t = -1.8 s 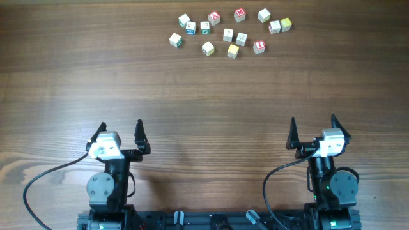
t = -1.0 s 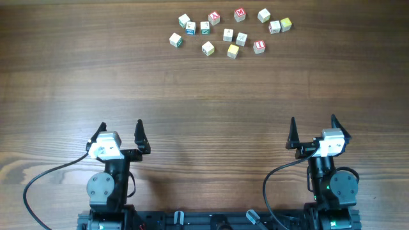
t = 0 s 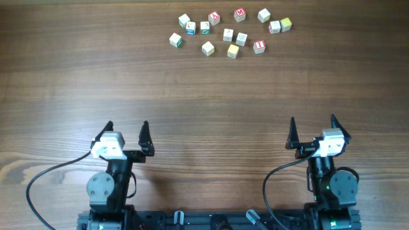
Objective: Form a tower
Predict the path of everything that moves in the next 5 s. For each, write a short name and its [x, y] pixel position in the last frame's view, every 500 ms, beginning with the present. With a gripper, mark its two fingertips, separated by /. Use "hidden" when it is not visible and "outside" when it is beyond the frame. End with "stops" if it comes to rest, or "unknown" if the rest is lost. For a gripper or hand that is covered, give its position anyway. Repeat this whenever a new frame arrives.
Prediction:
robot's left gripper: [111, 122]/[145, 122] [114, 120]/[149, 125] [117, 115]/[151, 119] [119, 115]/[153, 120] [108, 71]/[145, 71] [128, 43]/[165, 42] [173, 18]/[206, 22] [188, 30]/[216, 33] [200, 39]/[225, 43] [202, 45]/[221, 48] [193, 44]/[215, 47]

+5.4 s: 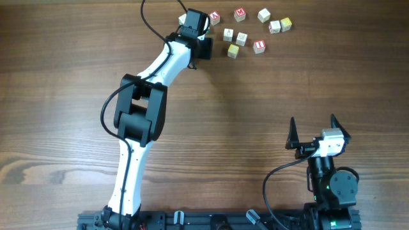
robot's left gripper: [195, 46]/[209, 48] [198, 51]/[207, 52] [202, 67]/[212, 65] [198, 87]/[209, 81] [203, 90]/[211, 85] [202, 93]/[210, 85] [202, 95]/[211, 86] [202, 95]/[211, 85] [198, 99]/[215, 78] [165, 80]/[190, 58] [105, 108]/[139, 83]

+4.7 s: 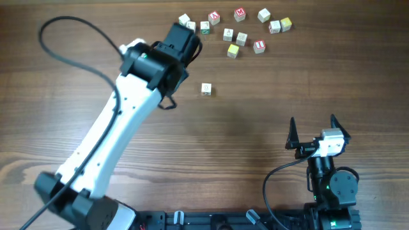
robot's left gripper: [137, 95]/[167, 74] [82, 131]/[115, 101] [90, 148]/[126, 130] [89, 151]/[126, 134] stops
robot's right gripper: [293, 118]/[330, 115] [293, 118]/[330, 115] [293, 118]/[330, 115] [293, 117]/[330, 113] [284, 120]/[303, 116] [262, 89]/[287, 93] [241, 31]/[271, 38] [222, 44]/[245, 53] [223, 43]/[241, 50] [230, 49]/[237, 51] [206, 55]/[215, 55]

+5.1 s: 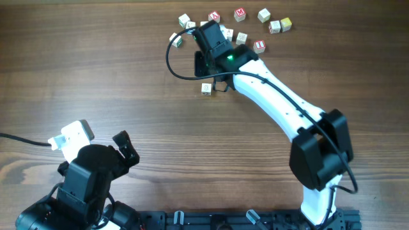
robot's right gripper: [203, 63]/[212, 63] [203, 83]/[211, 84] [201, 83]/[216, 85] [197, 55]/[227, 59] [244, 40]/[272, 41] [254, 53]/[261, 53] [214, 58]/[223, 59] [207, 79]/[215, 80] [202, 82]/[211, 84] [200, 84]/[213, 87] [192, 79]/[220, 86]

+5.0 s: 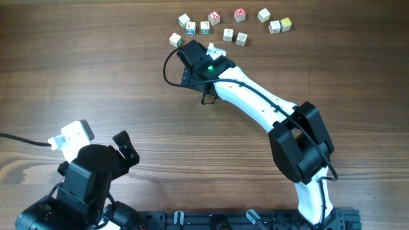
robot's right gripper: [192, 79]/[220, 86] [199, 85]/[214, 89] [203, 85]/[211, 87] [203, 87]/[210, 87] [194, 90]/[215, 90] [193, 89]/[218, 72] [210, 91]/[219, 64] [205, 98]/[210, 73] [204, 91]/[206, 77] [202, 90]/[205, 74] [185, 60]/[205, 44]

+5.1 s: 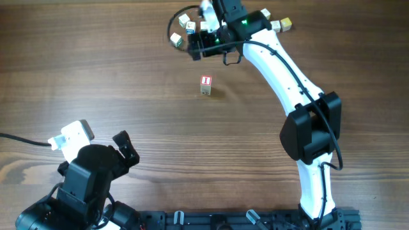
robot's right gripper: [189, 51]/[216, 44] [213, 61]/[239, 77] [188, 79]/[217, 86] [192, 83]/[220, 88] [198, 83]/[214, 84] [199, 81]/[210, 82] [195, 82]/[215, 82] [198, 88]/[217, 88] [204, 89]/[213, 90] [207, 91]/[214, 91] [213, 90]/[220, 90]

